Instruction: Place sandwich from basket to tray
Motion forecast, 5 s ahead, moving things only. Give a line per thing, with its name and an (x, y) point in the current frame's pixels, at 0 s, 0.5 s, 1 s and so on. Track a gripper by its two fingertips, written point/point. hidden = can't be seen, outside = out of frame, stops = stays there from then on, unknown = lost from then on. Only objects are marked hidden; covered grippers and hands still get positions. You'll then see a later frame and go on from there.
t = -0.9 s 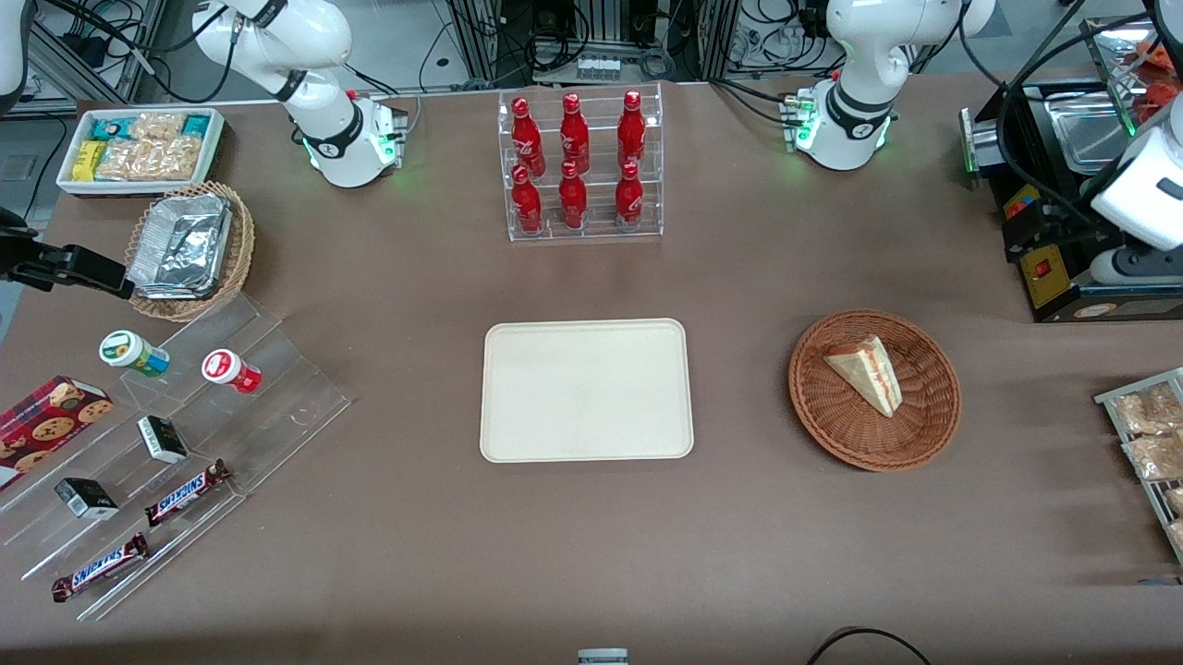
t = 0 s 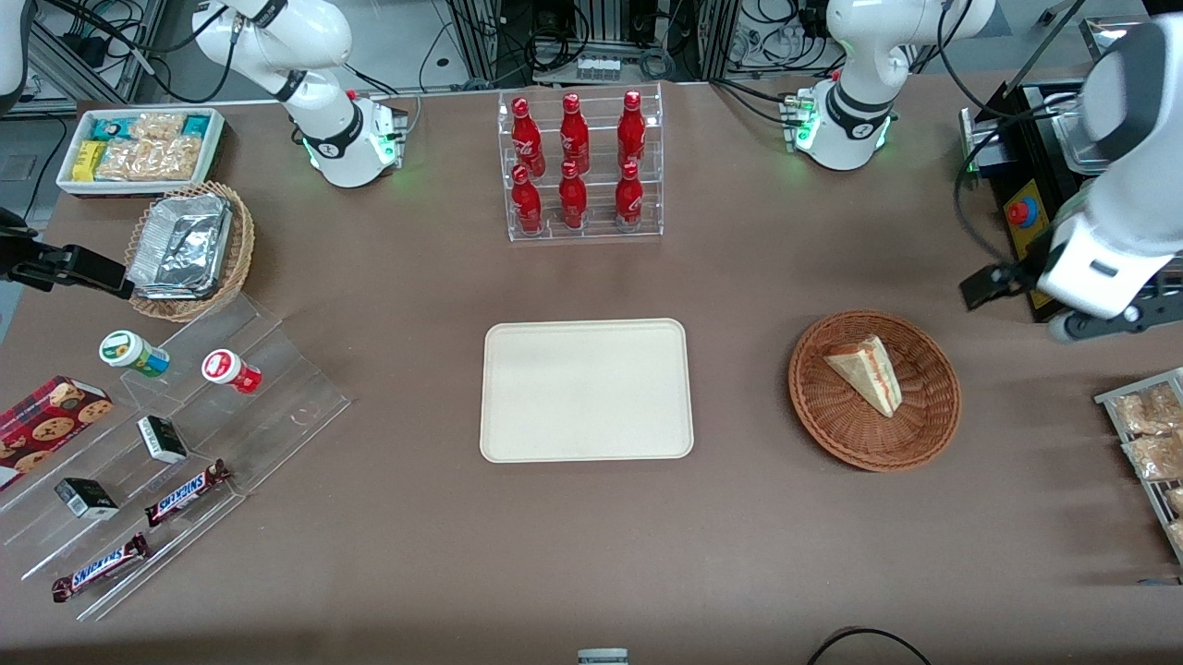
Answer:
wrapped triangular sandwich: (867, 373) (867, 375) (867, 378) (868, 380) (869, 380) (871, 372) (863, 358) (744, 373) (695, 380) (667, 384) (639, 388)
gripper: (973, 301)/(1043, 286) (900, 341)/(947, 306) (869, 358)/(909, 326) (853, 369)/(892, 338) (854, 367)/(879, 347) (871, 351)/(882, 343) (871, 331)/(879, 328) (745, 337)/(755, 337) (652, 348)/(661, 349) (636, 361)/(644, 362) (639, 366)/(647, 366)

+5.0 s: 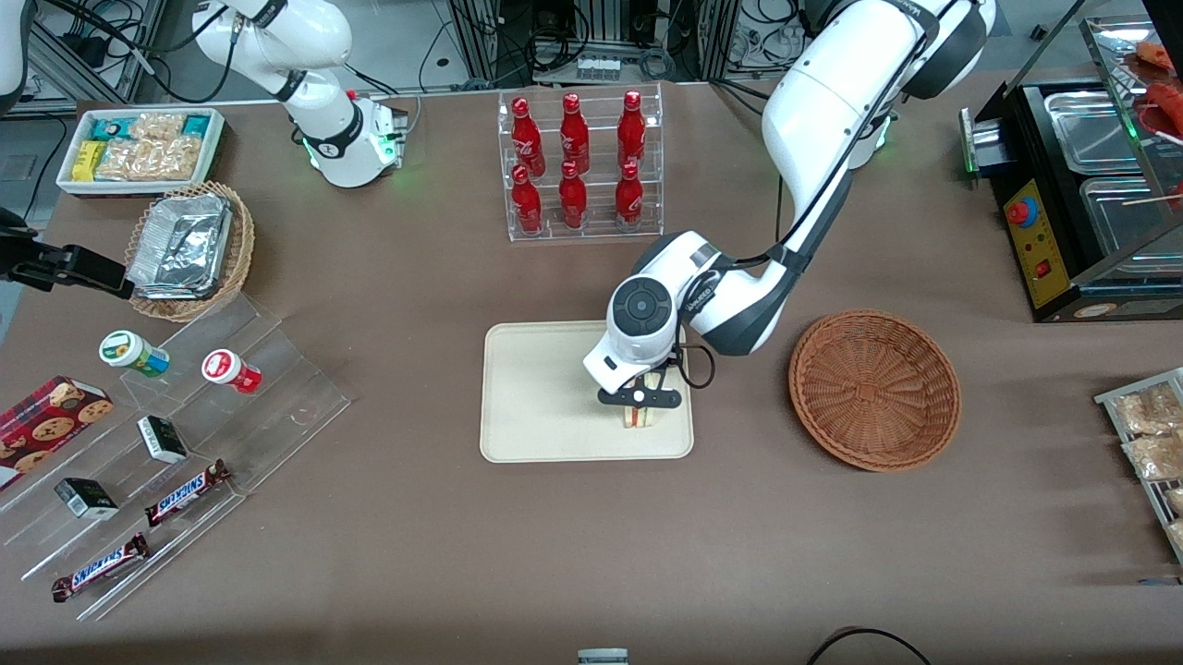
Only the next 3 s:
gripper: (639, 366)/(647, 367) (631, 368)/(654, 369) (612, 371)/(663, 371) (646, 380)/(703, 376) (749, 405)/(814, 396) (877, 351)/(953, 350) (979, 262)/(1062, 259)

